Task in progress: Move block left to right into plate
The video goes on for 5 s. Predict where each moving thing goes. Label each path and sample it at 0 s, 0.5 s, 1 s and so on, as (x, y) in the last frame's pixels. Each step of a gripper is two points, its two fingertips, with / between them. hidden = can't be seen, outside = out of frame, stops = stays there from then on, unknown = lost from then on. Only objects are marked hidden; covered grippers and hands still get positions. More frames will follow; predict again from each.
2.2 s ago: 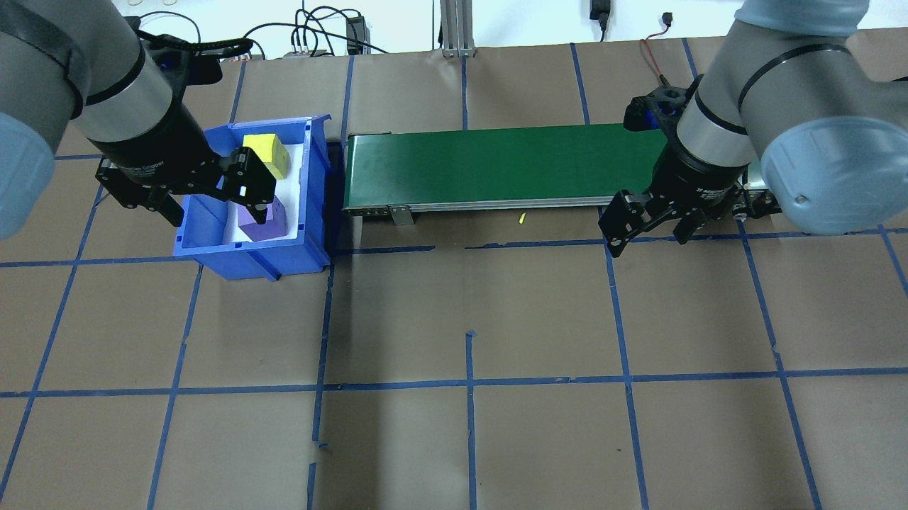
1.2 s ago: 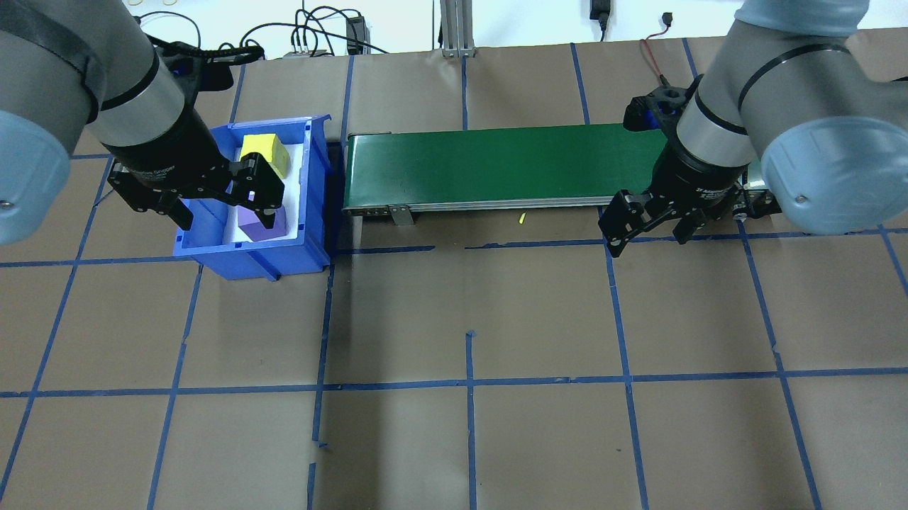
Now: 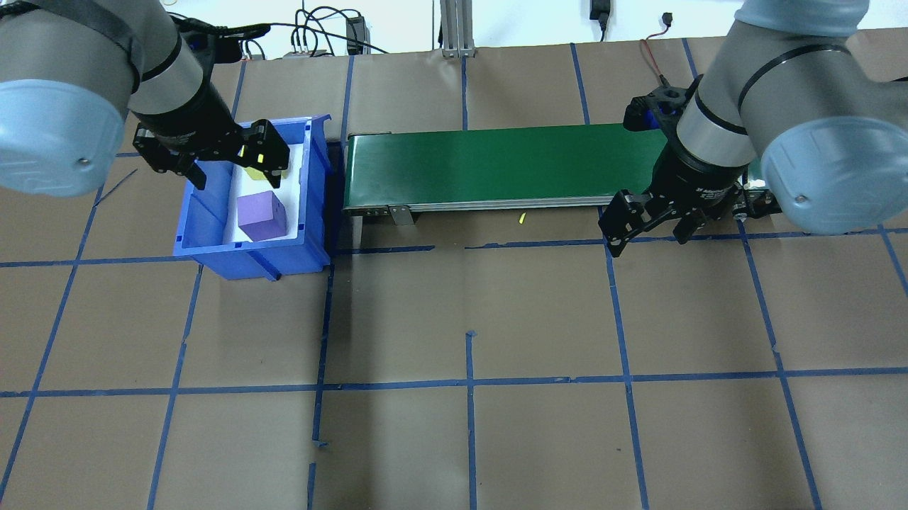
purple block: (261, 217) (261, 217) (261, 217) (261, 217) (260, 215) (252, 198) (271, 166) (335, 144) (363, 153) (379, 162) (398, 163)
robot's left gripper: (209, 180)/(277, 179) (206, 182)/(267, 179) (216, 189)/(271, 185) (227, 201)/(278, 197) (257, 216)/(270, 215) (246, 193)/(256, 192) (247, 145)/(258, 144) (330, 141)/(344, 141) (358, 155)/(392, 157) (351, 154)/(396, 157) (327, 123)/(381, 125)

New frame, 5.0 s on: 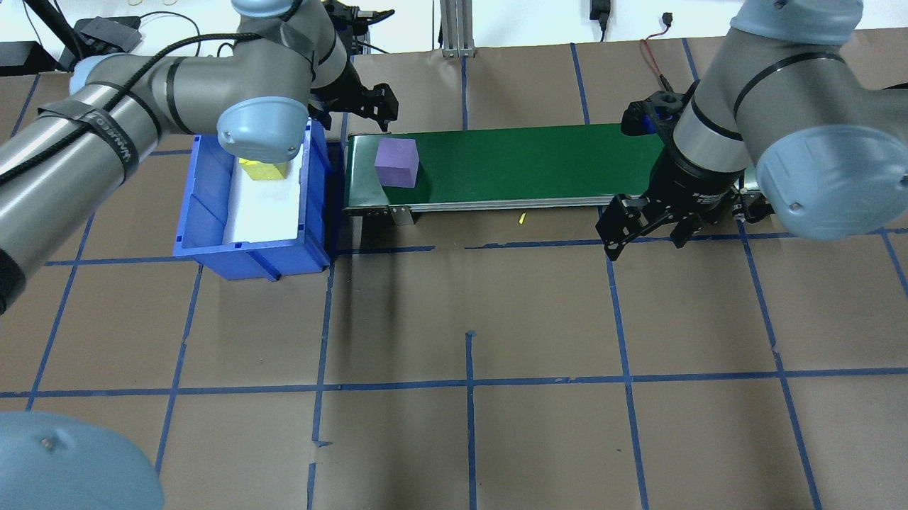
purple block: (397, 163) (414, 162) (431, 162) (449, 161) (473, 160) (491, 159) (510, 158) (527, 157) (541, 156) (564, 155) (584, 149)
yellow block: (264, 157) (264, 157) (264, 157) (264, 157) (264, 157) (261, 152) (270, 141) (305, 138) (349, 139) (370, 150) (384, 152)
robot's left gripper: (332, 126)/(386, 128) (256, 108)/(312, 108) (242, 126)/(294, 128) (229, 140)/(277, 144) (241, 145)/(276, 149) (260, 149)/(269, 150) (250, 134)/(261, 134) (304, 130)/(317, 128) (353, 134)/(366, 134) (353, 142)/(390, 142) (344, 132)/(395, 135)
robot's right gripper: (612, 255)/(673, 243) (612, 255)/(674, 243) (611, 254)/(673, 243) (610, 253)/(672, 242) (582, 201)/(638, 197) (554, 136)/(606, 145) (549, 129)/(599, 145) (549, 132)/(598, 151) (548, 132)/(596, 151) (547, 135)/(592, 154) (569, 160)/(583, 164)

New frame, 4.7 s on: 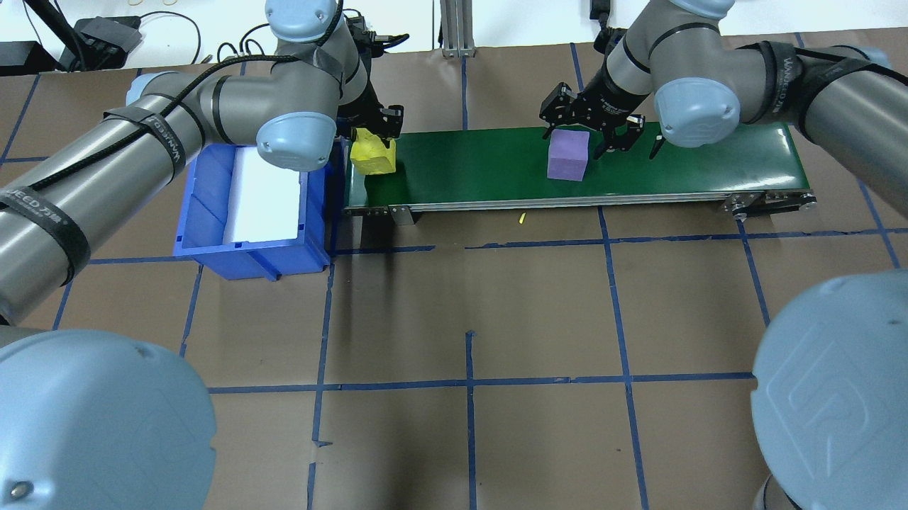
purple block: (567, 154) (594, 145) (681, 137) (891, 187) hidden hidden hidden hidden hidden hidden hidden
yellow block: (373, 152) (390, 152) (404, 151) (428, 150) (446, 150) (463, 149) (477, 149) (502, 147) (517, 147) (540, 146) (561, 145)
robot's left gripper: (350, 140)/(398, 141) (334, 127)/(388, 131) (252, 128)/(320, 130) (193, 162)/(268, 161) (186, 172)/(263, 171) (174, 174)/(251, 174) (175, 179)/(251, 178) stops
robot's right gripper: (555, 150)/(579, 160) (585, 151)/(600, 154) (699, 143)/(716, 140) (895, 190)/outside outside outside outside (884, 178)/outside (717, 128)/(769, 121) (658, 126)/(707, 127) (619, 117)/(667, 125)

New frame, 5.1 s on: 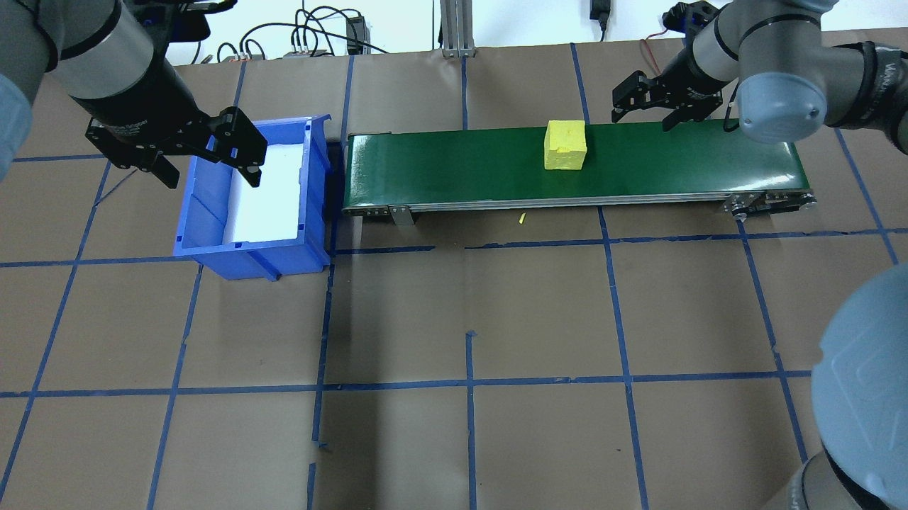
yellow block: (565, 144) (580, 144) (601, 144) (623, 144) (661, 134) (803, 157) (900, 211) hidden hidden hidden hidden
robot's right gripper: (616, 118)/(664, 126) (603, 129)/(650, 140) (600, 133)/(647, 143) (605, 143)/(631, 149) (639, 144)/(662, 143) (765, 154)/(795, 142) outside outside outside outside outside

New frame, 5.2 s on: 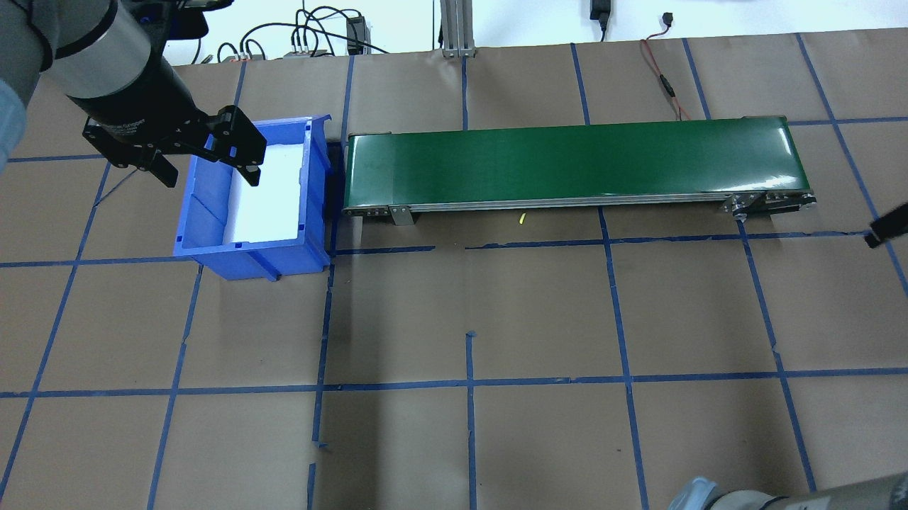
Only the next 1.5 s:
robot's right gripper: (891, 254)/outside (718, 161)/(781, 153) (652, 119)/(726, 114) (623, 143)/(698, 138)

